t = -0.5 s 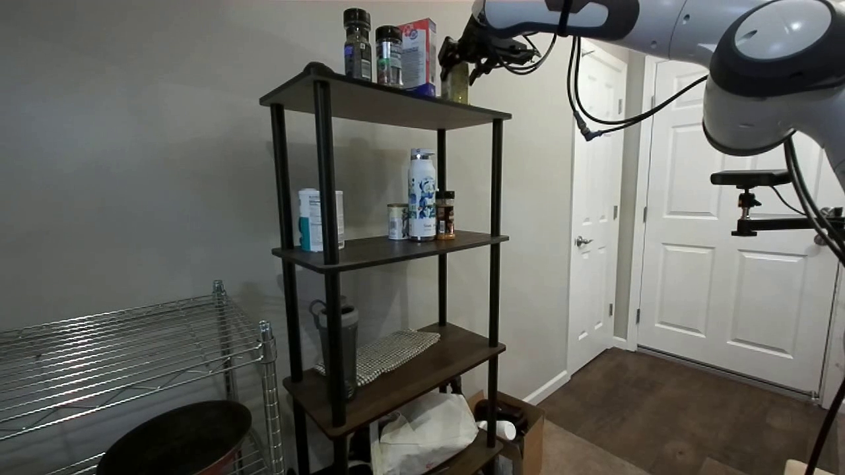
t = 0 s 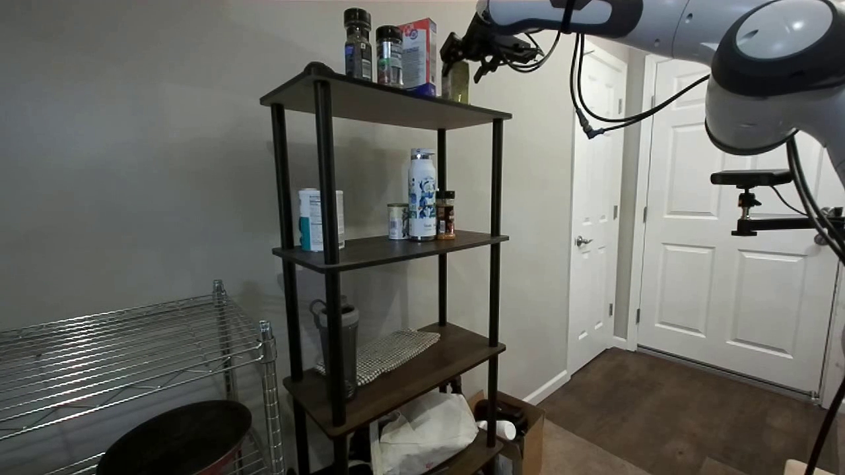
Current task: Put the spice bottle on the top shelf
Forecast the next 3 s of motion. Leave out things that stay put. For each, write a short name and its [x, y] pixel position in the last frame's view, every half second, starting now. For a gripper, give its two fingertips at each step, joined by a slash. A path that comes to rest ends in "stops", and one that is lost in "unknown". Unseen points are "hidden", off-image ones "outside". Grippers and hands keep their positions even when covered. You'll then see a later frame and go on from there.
orange-capped spice bottle: [456, 77] [471, 77] [480, 77] stops
gripper: [475, 81]/[446, 75] [491, 83]/[463, 74] [507, 89]/[481, 78] [509, 99]/[484, 89] [514, 97]/[488, 89] [528, 106]/[503, 102] [535, 146]/[512, 144]

